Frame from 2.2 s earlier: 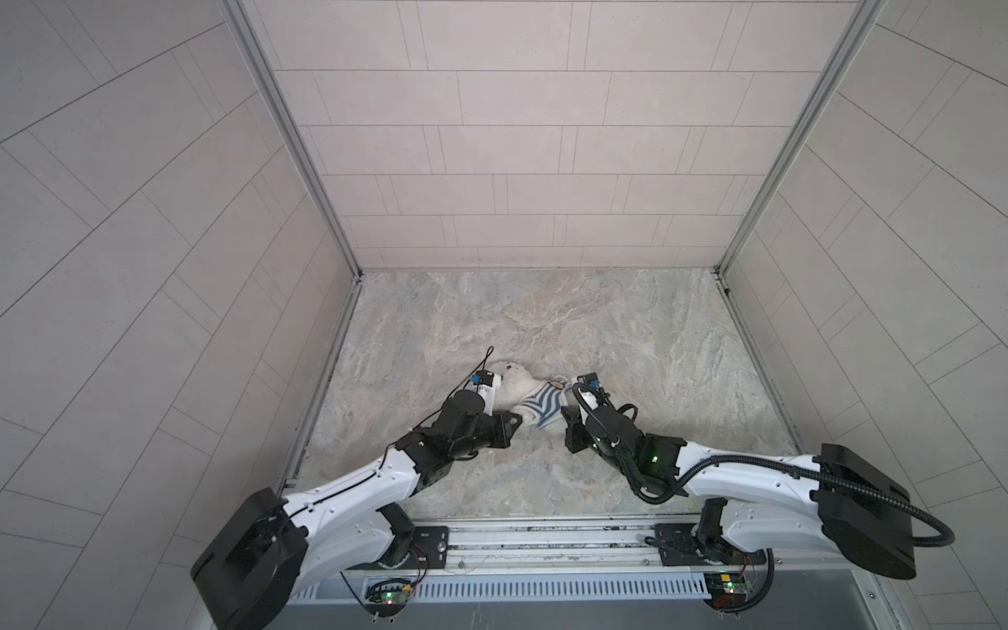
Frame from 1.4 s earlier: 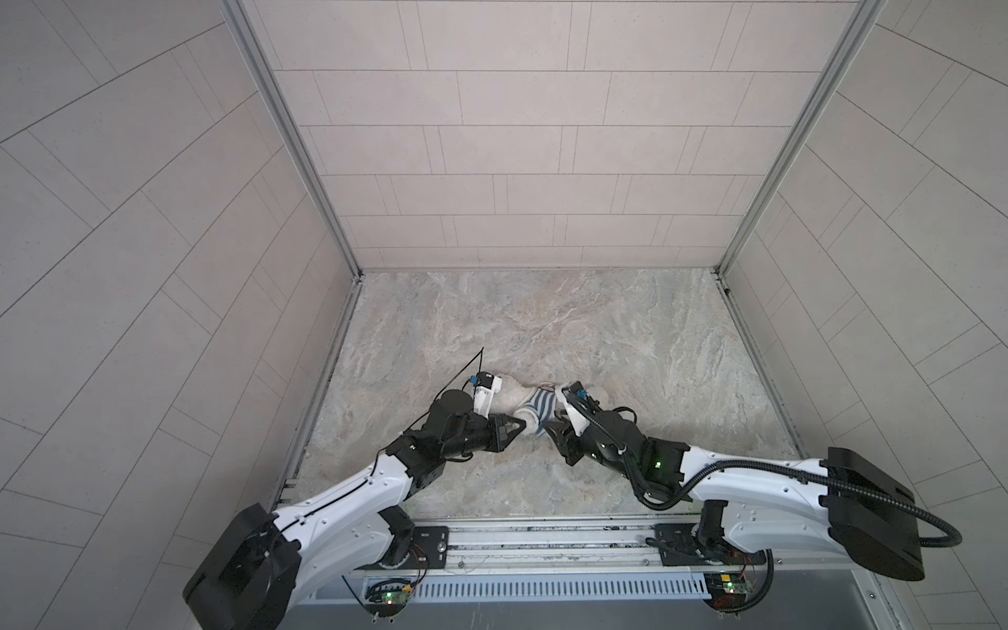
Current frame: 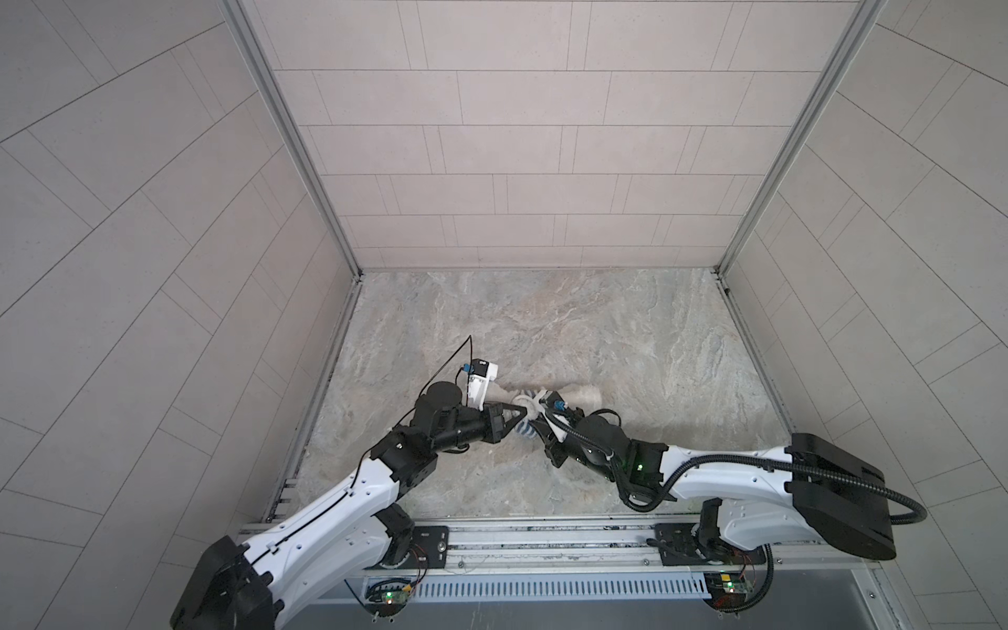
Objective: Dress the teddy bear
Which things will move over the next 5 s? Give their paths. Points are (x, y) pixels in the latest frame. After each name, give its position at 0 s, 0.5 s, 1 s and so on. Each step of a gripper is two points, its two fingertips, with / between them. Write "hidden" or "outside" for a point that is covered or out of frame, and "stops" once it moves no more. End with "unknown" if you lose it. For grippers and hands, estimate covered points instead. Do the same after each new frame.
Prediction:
right gripper: (528, 422)/(534, 416) (532, 421)/(538, 414) (549, 415)/(555, 408) (560, 413)/(565, 409) (547, 424)/(553, 418) (538, 434)/(544, 427) (547, 442)/(552, 434) (545, 433)/(550, 426) (533, 408)/(539, 403) (533, 410)/(541, 404) (545, 411)/(552, 404)

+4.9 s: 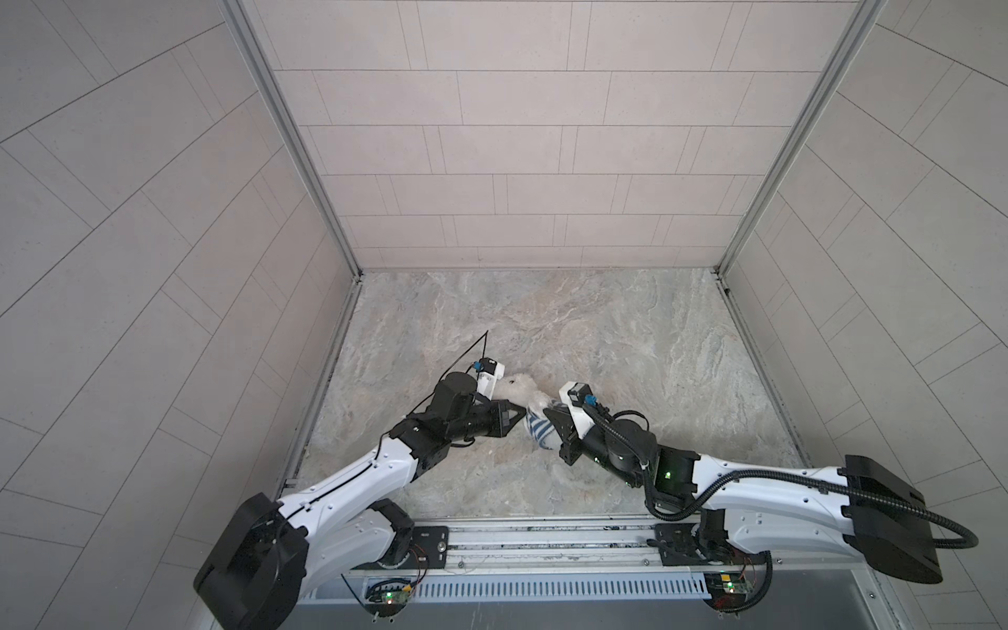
right gripper: (543, 411)/(551, 405) (550, 409)/(556, 403) (523, 408)/(531, 406) (532, 404)/(540, 402) (543, 400)/(551, 397) stops

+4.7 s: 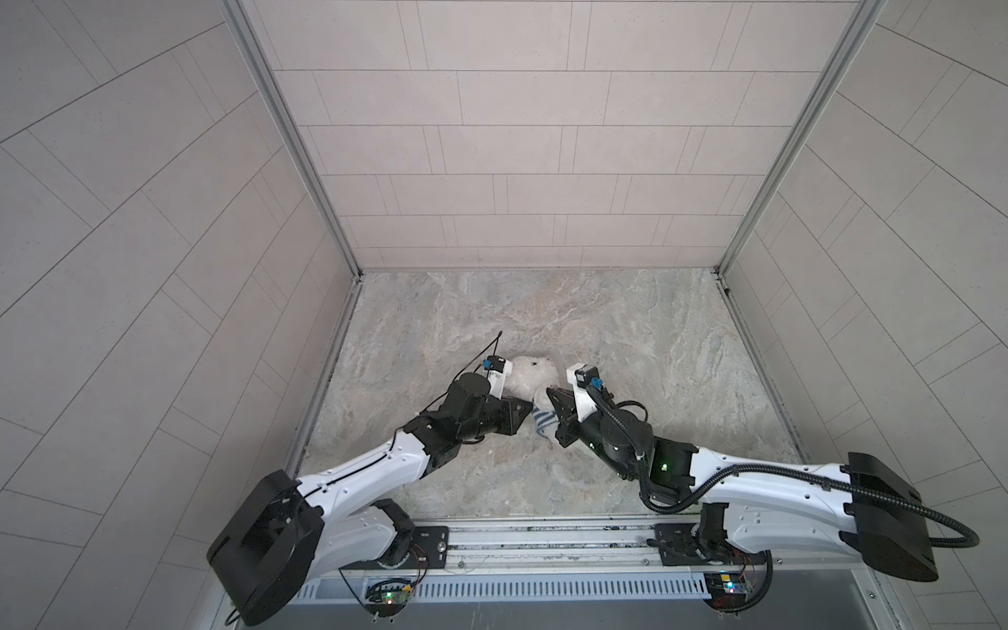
white teddy bear: (550, 411) (546, 422) (546, 429) (541, 433) (536, 436) (535, 438) (530, 435) stops
blue and white striped sweater: (551, 421) (543, 426) (543, 428) (538, 430) (532, 433) (531, 435) (527, 432) (525, 433) (534, 432) stops
left gripper: (534, 403)/(531, 409) (525, 403)/(522, 409) (520, 404)/(517, 410) (515, 407)/(513, 414) (516, 418)/(513, 427) (521, 428)/(518, 438) (519, 422)/(514, 432) (514, 413)/(512, 421) (522, 423)/(518, 432) stops
right gripper: (545, 391)/(553, 387) (539, 396)/(547, 394) (552, 393)/(560, 391) (559, 399)/(566, 398) (554, 411)/(560, 408) (549, 417)/(555, 412) (543, 421)/(549, 416) (539, 422)/(547, 416) (547, 418)/(555, 414) (563, 418)/(571, 414) (561, 424)/(569, 419)

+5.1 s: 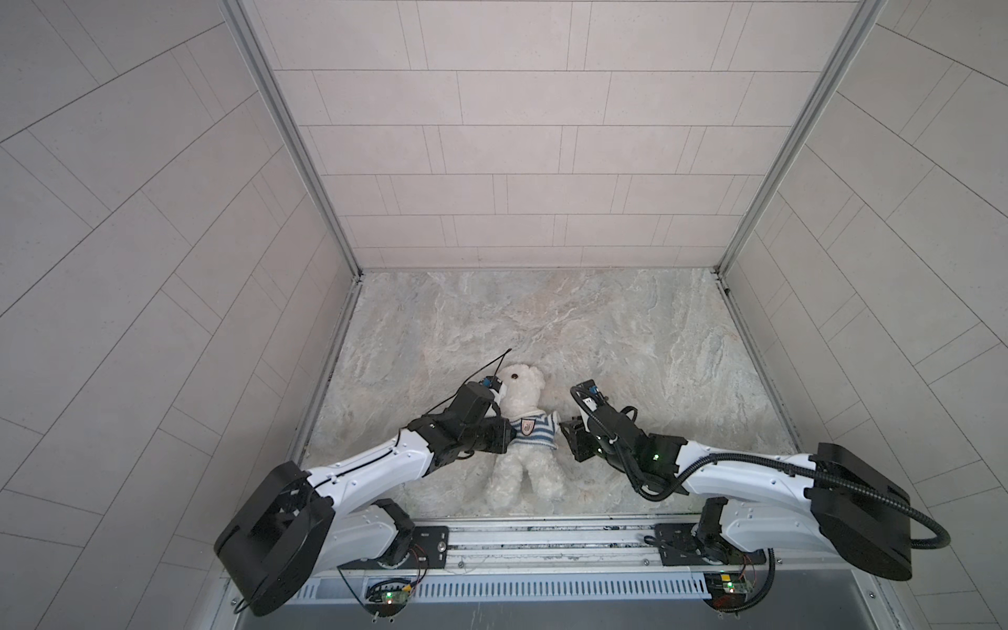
blue and white striped sweater: (532, 430) (526, 430) (513, 433) stops
left gripper: (517, 428)/(513, 436) (512, 424)/(509, 432) (504, 411)/(501, 421) (515, 424)/(510, 432) stops
right gripper: (559, 425)/(567, 421) (542, 424)/(548, 417) (523, 436)/(531, 428) (524, 435)/(531, 428) (525, 437)/(533, 431) (528, 437)/(535, 433) (526, 436)/(534, 432) (529, 434)/(536, 430) (527, 436)/(533, 431) (526, 434)/(532, 429) (512, 439)/(520, 430)

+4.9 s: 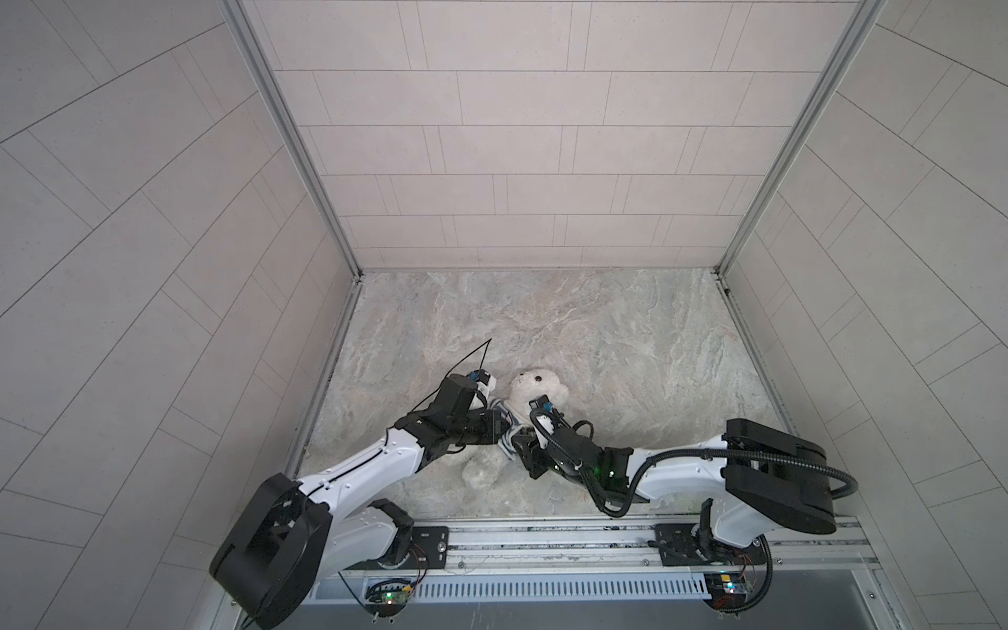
right gripper: (512, 439)/(520, 430) (512, 434)/(520, 427) (517, 430)/(524, 424) (521, 425)/(528, 420) (516, 417)/(524, 412) (512, 416)/(520, 410) (519, 420)/(527, 413) (524, 421)/(532, 415) stops

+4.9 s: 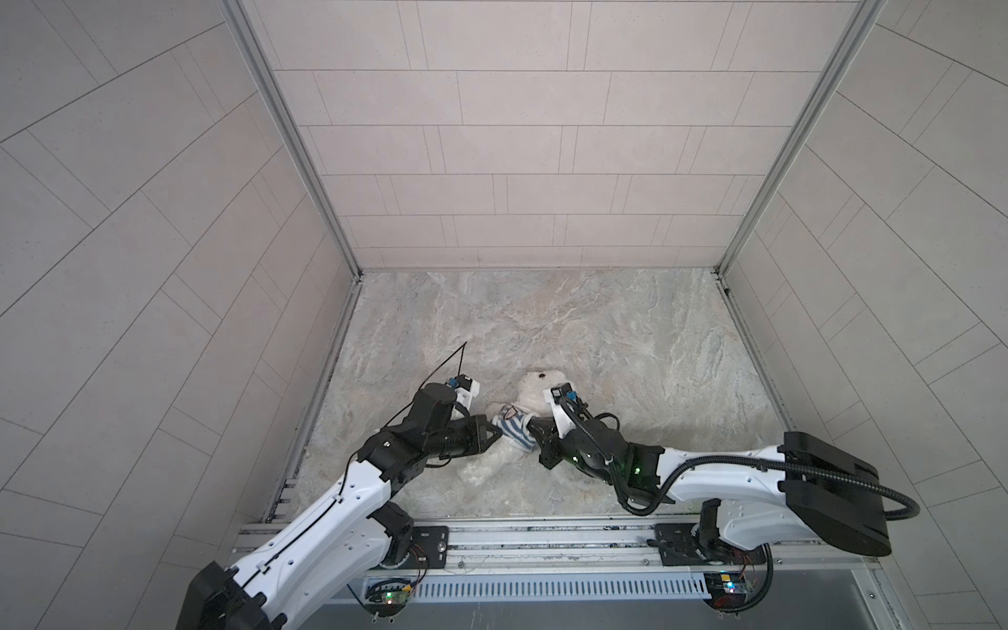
right gripper: (528, 424)/(535, 417) (530, 432)/(538, 426) (521, 438)/(529, 434) (516, 442)/(524, 437) (517, 445)/(524, 439) (516, 446)/(524, 439) (515, 447)/(523, 439) (519, 448)/(527, 440) (527, 449)/(534, 441) (534, 450)/(540, 442) (537, 449)/(544, 441)

